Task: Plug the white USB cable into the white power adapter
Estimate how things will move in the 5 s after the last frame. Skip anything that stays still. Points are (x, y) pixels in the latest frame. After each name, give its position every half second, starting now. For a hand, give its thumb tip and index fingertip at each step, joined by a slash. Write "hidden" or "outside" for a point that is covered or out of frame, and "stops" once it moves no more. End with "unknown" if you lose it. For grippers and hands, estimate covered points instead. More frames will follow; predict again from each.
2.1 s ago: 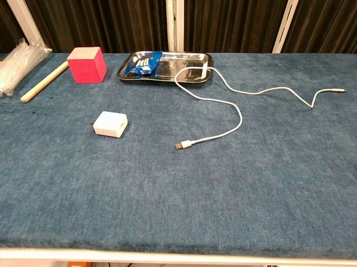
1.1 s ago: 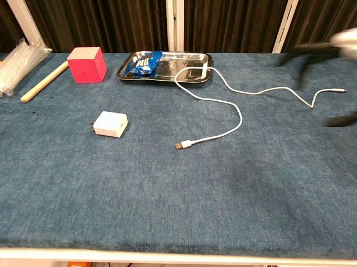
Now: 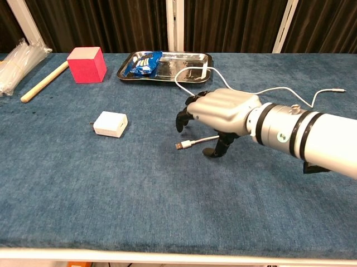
white USB cable: (235, 104) (237, 105) (240, 107) (241, 107) (241, 107) (241, 107) (241, 105) (244, 97) (247, 88) (251, 82) (251, 83)
left robot hand: outside outside outside outside outside outside outside outside (15, 124)/(62, 66) (76, 135)/(116, 98) (97, 134)/(127, 110)
right robot hand: (204, 152)/(180, 131) (211, 170)/(187, 155) (240, 168)/(215, 152) (242, 164)/(220, 151) (238, 169)/(221, 160) (235, 167)/(223, 161) (233, 162)/(225, 157) (243, 134)/(235, 128) (263, 97)/(255, 90) (289, 69)/(281, 62) (291, 76)/(283, 69)

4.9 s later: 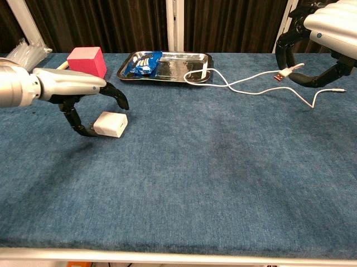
white USB cable: (251, 83) (252, 83) (250, 86) (243, 89) (235, 88) (234, 88) stops
white power adapter: (110, 124) (110, 124) (110, 122) (105, 108) (112, 90) (134, 82) (149, 79) (157, 78) (160, 79) stops
left robot hand: (96, 134)/(127, 108) (102, 134)/(127, 115) (104, 131)/(122, 111) (102, 118)/(116, 96) (111, 100)/(122, 76) (135, 90)/(142, 68) (150, 88)/(155, 65) (158, 86)/(162, 63) (161, 87)/(165, 65) stops
right robot hand: (291, 76)/(283, 68) (292, 77)/(285, 70) (283, 84)/(276, 77) (238, 84)/(231, 76) (191, 85)/(187, 77) (189, 82)/(186, 75) (185, 79)/(182, 70) (184, 77)/(180, 68) (184, 78)/(180, 69) (183, 80)/(179, 71) (182, 83)/(179, 73)

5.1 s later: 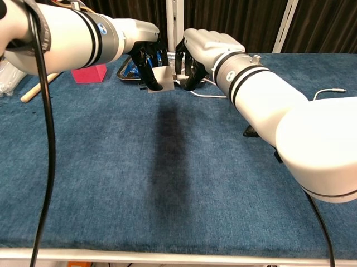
white USB cable: (232, 87) (231, 87) (232, 87) (233, 87) (233, 88) (233, 88) (231, 88) (231, 88) (229, 89) (223, 91) (222, 96)
white power adapter: (160, 79) (161, 81) (162, 80) (161, 80) (162, 81) (163, 81) (160, 82) (158, 83) (151, 82) (127, 92) (120, 114)
left robot hand: (161, 88)/(166, 66) (162, 89)/(167, 67) (163, 88)/(166, 67) (162, 88)/(166, 67) (162, 90)/(166, 68) (163, 90)/(167, 68) (161, 91)/(166, 69) (160, 92)/(165, 69) (153, 91)/(159, 69) (124, 99)/(133, 74) outside
right robot hand: (182, 83)/(178, 73) (180, 84)/(176, 75) (183, 86)/(177, 71) (188, 83)/(185, 76) (186, 83)/(185, 77) (188, 84)/(186, 77) (185, 84)/(184, 77) (183, 85)/(181, 78) (188, 87)/(185, 74) (228, 87)/(222, 50) outside

